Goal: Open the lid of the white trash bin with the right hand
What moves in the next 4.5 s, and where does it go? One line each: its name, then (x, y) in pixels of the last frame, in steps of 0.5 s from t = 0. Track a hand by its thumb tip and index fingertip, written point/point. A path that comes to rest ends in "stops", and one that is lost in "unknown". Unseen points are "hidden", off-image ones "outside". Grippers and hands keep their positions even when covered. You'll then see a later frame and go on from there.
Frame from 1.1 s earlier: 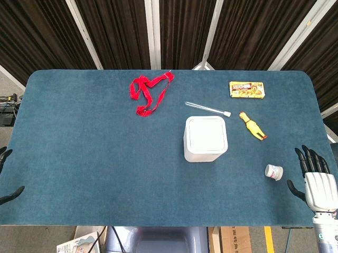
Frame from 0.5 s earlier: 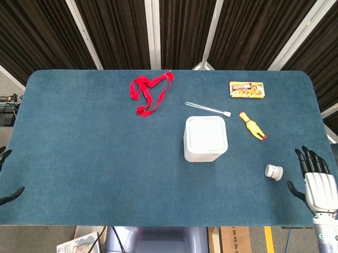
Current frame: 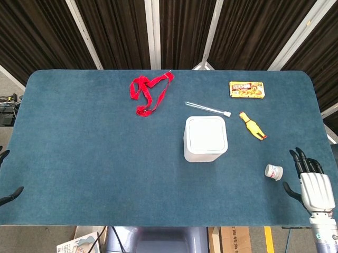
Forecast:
left robot hand: (23, 187)/(9, 151) (21, 186)/(5, 149) (17, 186)/(0, 149) (17, 185)/(0, 149) (16, 185)/(0, 149) (16, 185)/(0, 149) (16, 185)/(0, 149) (17, 185)/(0, 149) (22, 188)/(6, 150) (24, 191)/(11, 153)
right robot hand: (284, 182)/(290, 150) (269, 163)/(263, 145) (251, 155)/(239, 144) (236, 150)/(225, 137) (226, 154)/(215, 142) (224, 155)/(213, 144) (225, 153)/(214, 142) (240, 142)/(235, 119) (268, 156)/(268, 129) (283, 177)/(285, 151)

